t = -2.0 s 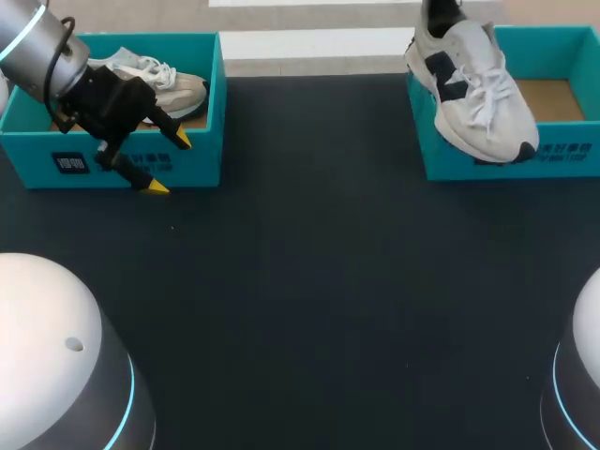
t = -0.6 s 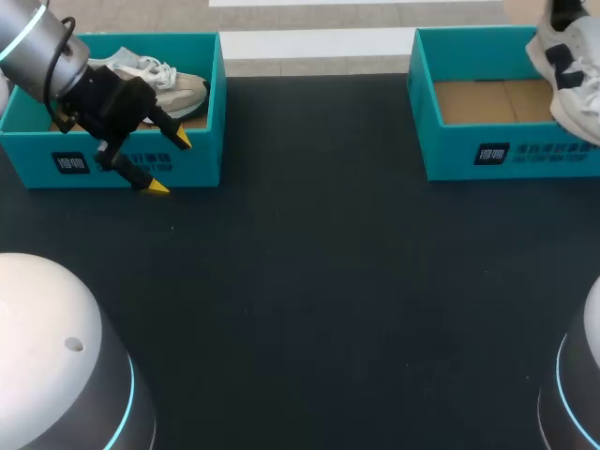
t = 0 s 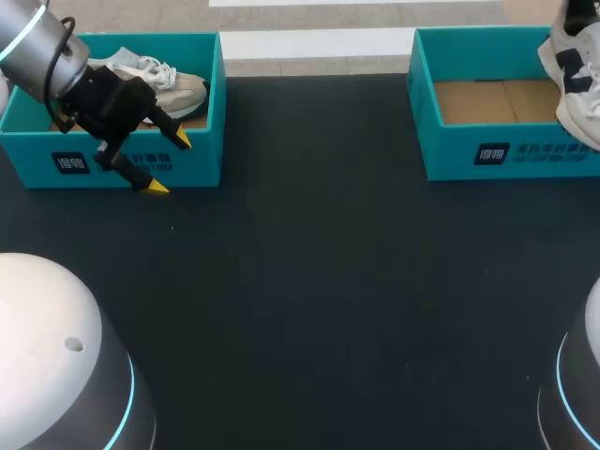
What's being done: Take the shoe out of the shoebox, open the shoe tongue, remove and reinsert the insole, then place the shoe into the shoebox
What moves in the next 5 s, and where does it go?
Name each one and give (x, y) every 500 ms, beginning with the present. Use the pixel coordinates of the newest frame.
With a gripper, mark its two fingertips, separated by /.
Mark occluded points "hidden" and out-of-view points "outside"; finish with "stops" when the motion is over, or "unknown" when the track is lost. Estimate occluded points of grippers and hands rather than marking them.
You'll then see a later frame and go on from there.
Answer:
white sneaker with black logo: (592, 75) (595, 73) (586, 61) (560, 39) (547, 28) (545, 34) (543, 43) (543, 57) (539, 66) (535, 66) (532, 81)
robot's right gripper: (572, 19)/(571, 14) outside outside outside outside outside outside outside outside outside outside

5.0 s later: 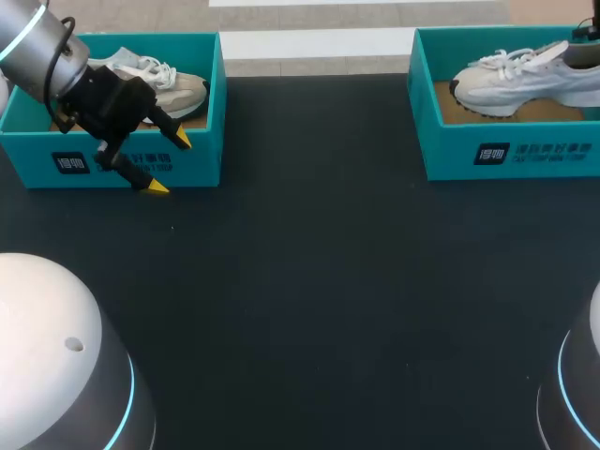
white sneaker with black logo: (532, 81) (532, 96) (533, 103) (532, 114) (529, 122) stops
robot's left gripper: (186, 154)/(166, 194) (186, 154)/(166, 194) (186, 154)/(166, 194) (186, 154)/(166, 194) (186, 154)/(166, 194) (186, 154)/(166, 194) (186, 154)/(166, 194) (186, 154)/(166, 194) (186, 154)/(166, 194) (185, 154)/(166, 194) (149, 139)/(114, 176)
robot's right gripper: outside outside outside outside outside outside (588, 134)/outside (589, 117)/outside (591, 113)/outside (593, 125)/outside (594, 126)/outside

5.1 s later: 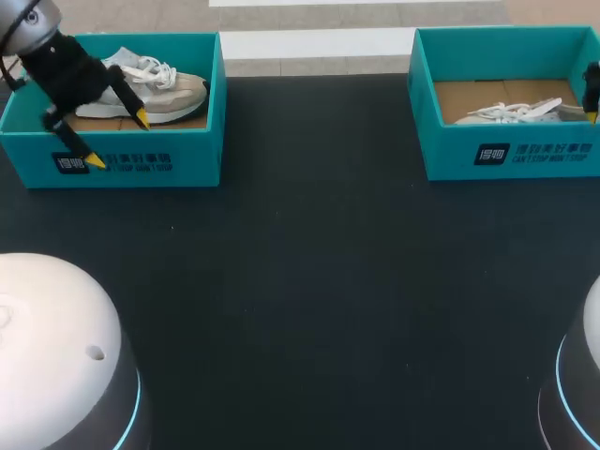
robot's left gripper: (142, 133)/(105, 167) (140, 132)/(93, 154) (94, 111)/(42, 124) (55, 99)/(5, 103) (51, 90)/(3, 93) (51, 89)/(3, 92) (44, 79)/outside (58, 61)/(14, 58) (81, 55)/(39, 48) (91, 62)/(58, 57) (85, 70)/(57, 66)

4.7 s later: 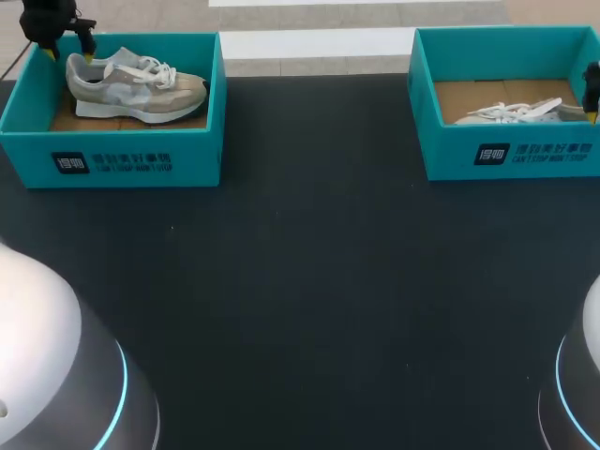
beige sneaker: (135, 89) (135, 89) (134, 89) (134, 89) (133, 89) (127, 94) (120, 72) (102, 37) (94, 19) (92, 20) (91, 24)
robot's left gripper: (88, 66)/(59, 62) (81, 72)/(62, 70) (77, 73)/(60, 72) (79, 78)/(63, 76) (82, 86)/(64, 84) (76, 91)/(70, 90) (67, 78)/(61, 77) (38, 38)/(31, 37) (25, 15)/(18, 14) (21, 20)/(14, 19) (21, 21)/(14, 20)

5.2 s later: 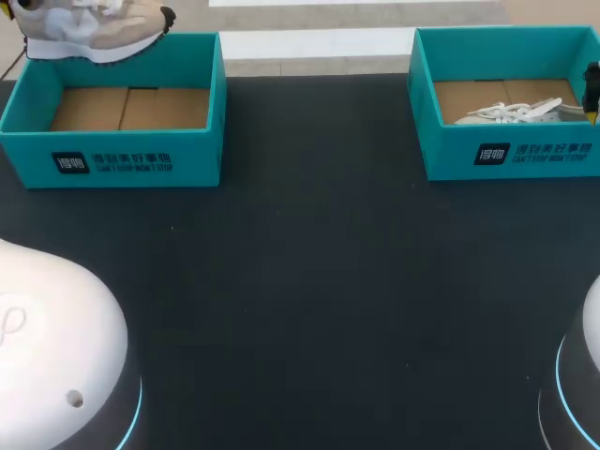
beige sneaker: (91, 25) (94, 26) (132, 27) (157, 57) (162, 63) (178, 79) (228, 118) (277, 158) (297, 181) (318, 203) (327, 228)
robot's left gripper: (21, 21)/(14, 20) (24, 21)/(16, 20) (57, 22)/(48, 21) (80, 47)/(72, 45) (89, 48)/(81, 46) (98, 54)/(90, 52) (140, 95)/(132, 93) (201, 135)/(193, 132) (230, 167)/(221, 165) (230, 173)/(221, 171) (234, 214)/(225, 212)

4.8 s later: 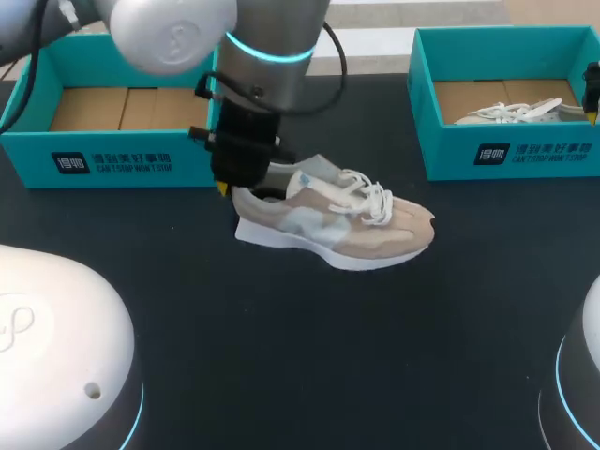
beige sneaker: (330, 217) (321, 244) (313, 272) (307, 295) (306, 301) stops
robot's left gripper: (235, 197)/(226, 196) (232, 236)/(223, 234) (222, 264)/(214, 263) (219, 278)/(211, 276) (231, 282)/(214, 279) (250, 269)/(198, 266) (244, 244)/(191, 258) (218, 247)/(168, 274) (202, 243)/(159, 279) (157, 232)/(130, 281) (142, 244)/(132, 294)

